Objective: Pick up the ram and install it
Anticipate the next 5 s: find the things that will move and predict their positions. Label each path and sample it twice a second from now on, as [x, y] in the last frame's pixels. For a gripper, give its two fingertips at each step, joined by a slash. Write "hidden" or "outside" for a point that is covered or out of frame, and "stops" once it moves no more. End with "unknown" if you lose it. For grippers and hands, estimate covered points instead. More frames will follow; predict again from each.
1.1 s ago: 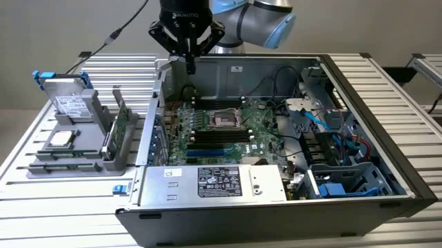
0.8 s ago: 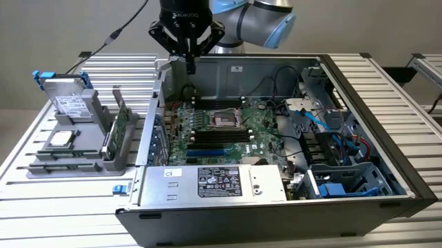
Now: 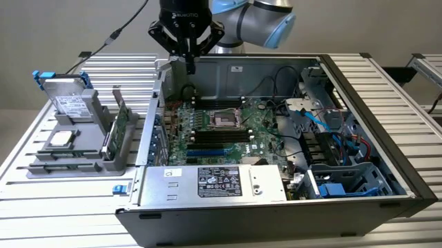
gripper: [191, 70]/[190, 70] [180, 71]/[180, 71] [166, 71]/[166, 71] [154, 72]/[154, 72] [142, 73]/[142, 73] [131, 75]/[131, 75] [121, 77]/[121, 77] [113, 78]/[113, 78] [106, 80]/[106, 80] [99, 81]/[99, 81] [92, 83]/[92, 83]

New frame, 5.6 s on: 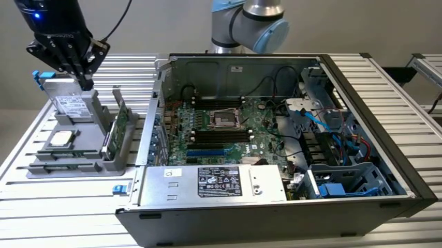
gripper: [88, 86]/[88, 86] [83, 89]/[83, 89] [79, 91]/[79, 91] [75, 93]/[75, 93] [71, 96]/[71, 96] [66, 99]/[66, 99] [62, 104]/[62, 104] [58, 110]/[58, 110] stops

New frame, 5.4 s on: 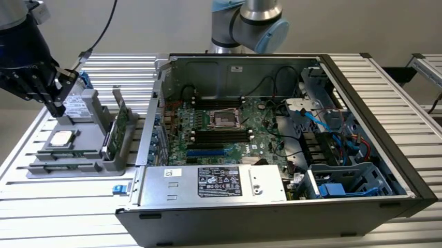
gripper: [59, 112]/[59, 112] [59, 113]/[59, 113] [59, 113]/[59, 113] [60, 114]/[60, 114] [60, 115]/[60, 115] [60, 117]/[60, 117] [61, 119]/[60, 119] [61, 121]/[61, 121] [62, 123]/[62, 123] [63, 126]/[63, 126] [64, 129]/[64, 129]

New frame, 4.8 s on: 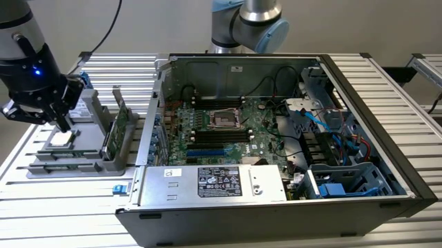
gripper: [63, 128]/[63, 128] [64, 130]/[64, 130] [65, 133]/[65, 133] [66, 135]/[65, 135] [66, 136]/[66, 136] [66, 137]/[66, 137] [65, 137]/[65, 138] [65, 138]/[65, 138] [64, 139]/[64, 139] [63, 140]/[63, 140] [64, 137]/[61, 143]

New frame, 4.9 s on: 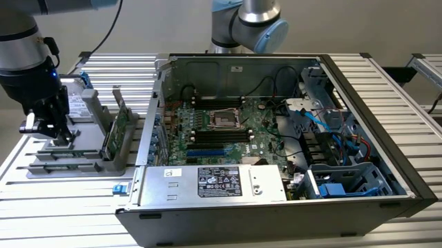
gripper: [64, 138]/[62, 142] [64, 136]/[58, 146] [56, 138]/[50, 149] [56, 142]/[50, 153] [58, 146]/[52, 158] [61, 149]/[56, 161] [64, 152]/[58, 164] [66, 154]/[60, 166] [68, 156]/[62, 169] [69, 159]/[64, 171] [71, 161]/[66, 173]

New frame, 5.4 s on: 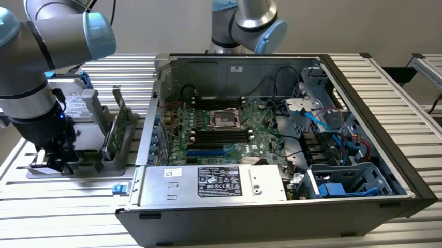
green RAM stick: [64, 167] [64, 167] [64, 167] [64, 167] [64, 167] [64, 167] [63, 165] [61, 162] [59, 158] [58, 154] [60, 150]
gripper: [72, 161]/[67, 173] [72, 161]/[67, 173] [71, 165]/[68, 170] [70, 167]/[69, 168] [70, 167]/[69, 168] [70, 167]/[69, 168] [69, 165]/[68, 167] [66, 162]/[65, 163] [63, 158]/[62, 159] [61, 154]/[61, 155] [63, 150]/[63, 151]

